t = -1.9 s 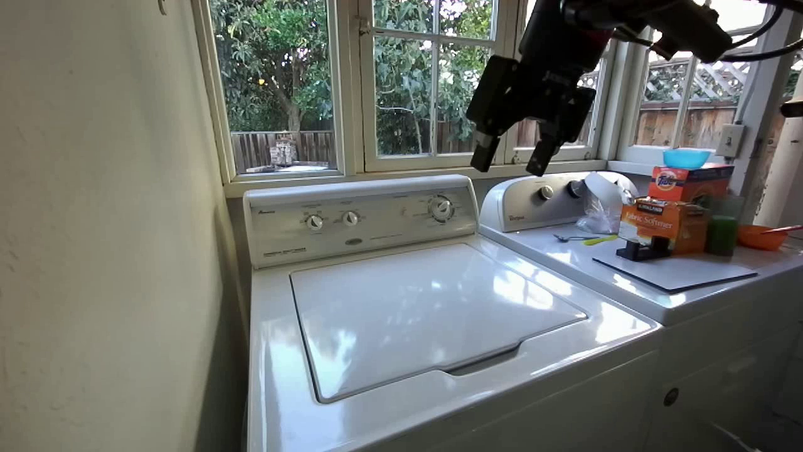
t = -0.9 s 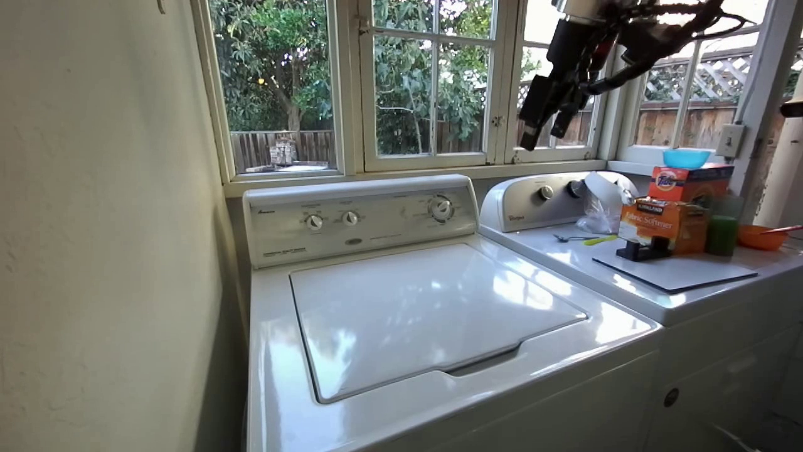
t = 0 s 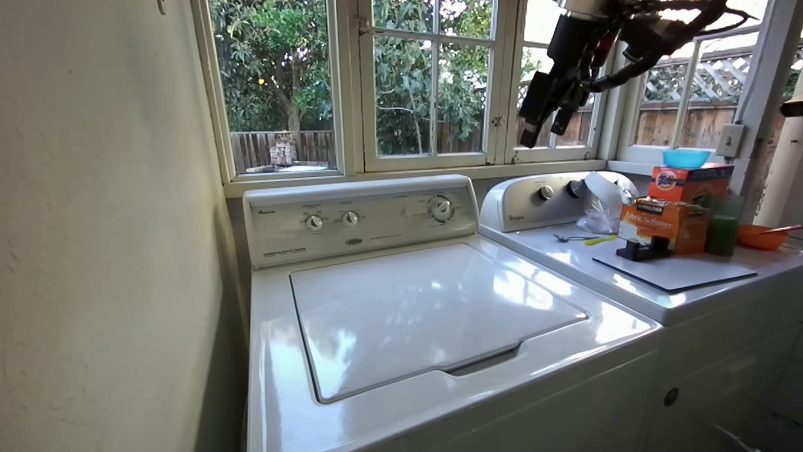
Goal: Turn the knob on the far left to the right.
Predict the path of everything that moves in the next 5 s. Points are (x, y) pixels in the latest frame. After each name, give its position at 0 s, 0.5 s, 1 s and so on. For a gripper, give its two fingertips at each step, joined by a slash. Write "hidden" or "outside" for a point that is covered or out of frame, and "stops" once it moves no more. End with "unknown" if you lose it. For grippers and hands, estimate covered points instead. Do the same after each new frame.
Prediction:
gripper: (556, 135)/(528, 147) (507, 138)/(481, 151) (406, 162)/(383, 178) (372, 185)/(346, 197) (363, 187)/(333, 197) (348, 196)/(319, 209) (329, 207)/(302, 223) (330, 204)/(304, 221) (322, 211)/(302, 222) (326, 212)/(304, 222) (319, 219)/(312, 222)

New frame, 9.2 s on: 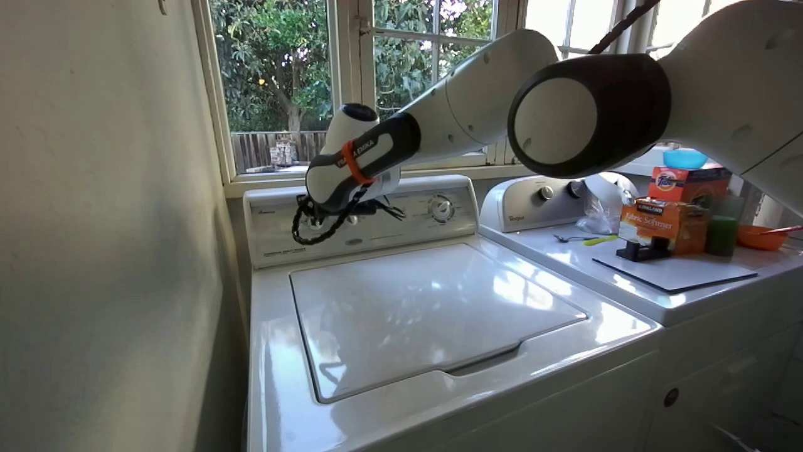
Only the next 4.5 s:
gripper: (319, 222)/(314, 222) (318, 223)/(313, 222) (318, 224)/(313, 221) (317, 224)/(313, 221) (316, 225)/(313, 221) (315, 225)/(312, 220) (314, 224)/(312, 220) (307, 225)/(299, 205) (269, 212)/(246, 177) (318, 196)/(287, 169)

